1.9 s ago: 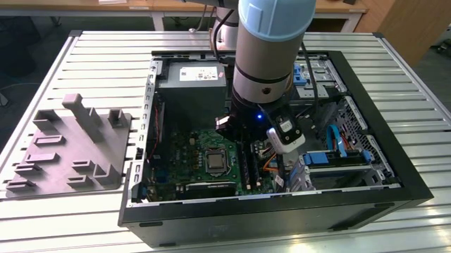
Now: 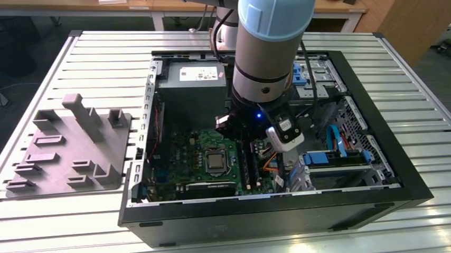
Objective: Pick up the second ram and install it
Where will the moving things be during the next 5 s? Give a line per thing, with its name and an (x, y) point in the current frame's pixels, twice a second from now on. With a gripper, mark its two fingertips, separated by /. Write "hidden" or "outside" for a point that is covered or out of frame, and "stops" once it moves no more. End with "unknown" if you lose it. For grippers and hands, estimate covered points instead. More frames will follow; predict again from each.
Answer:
gripper: (247, 148)/(246, 148) (246, 146)/(246, 146) (246, 144)/(246, 144) (245, 141)/(245, 141) (245, 140)/(245, 140) (245, 139)/(245, 139) (245, 137)/(245, 137) (244, 135)/(244, 135) stops

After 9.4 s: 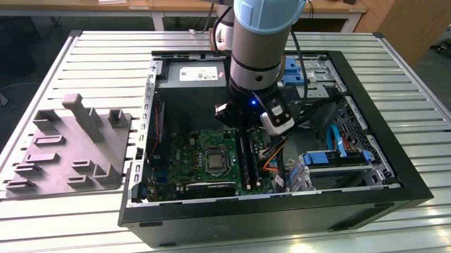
gripper: (244, 136)/(244, 136) (244, 136)/(244, 136) (244, 136)/(244, 136) (244, 136)/(244, 136) (244, 136)/(244, 136) (244, 136)/(244, 136) (244, 133)/(244, 133) (245, 131)/(244, 131) (245, 135)/(245, 135) (246, 141)/(246, 141) (247, 148)/(247, 148)

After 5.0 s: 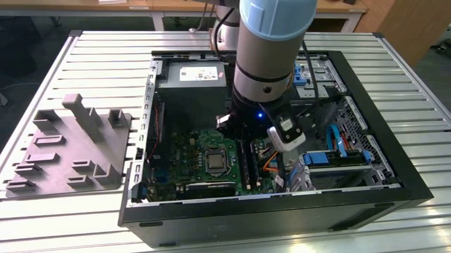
gripper: (247, 148)/(247, 148) (248, 152)/(248, 152) (248, 153)/(248, 153) (248, 153)/(248, 153) (248, 153)/(248, 153) (248, 154)/(248, 154) (248, 154)/(248, 154) (248, 154)/(248, 154) (248, 154)/(248, 154) (249, 155)/(248, 155) (249, 158)/(249, 158)

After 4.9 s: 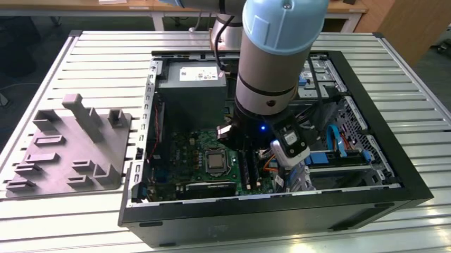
gripper: (249, 158)/(249, 158) (250, 162)/(250, 162) (250, 165)/(250, 165) (251, 169)/(250, 169) (250, 170)/(250, 170) stops

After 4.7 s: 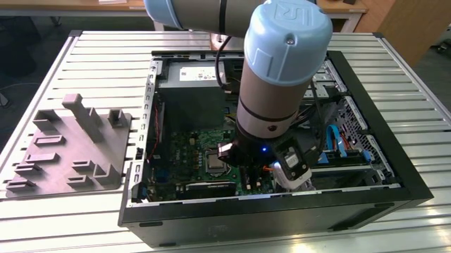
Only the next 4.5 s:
gripper: (250, 173)/(250, 173) (250, 173)/(250, 173) (250, 173)/(249, 173) (250, 173)/(249, 173) (250, 173)/(249, 173) (250, 171)/(250, 171) (251, 168)/(251, 168) (251, 168)/(251, 168) (250, 164)/(250, 164) (249, 159)/(249, 159)

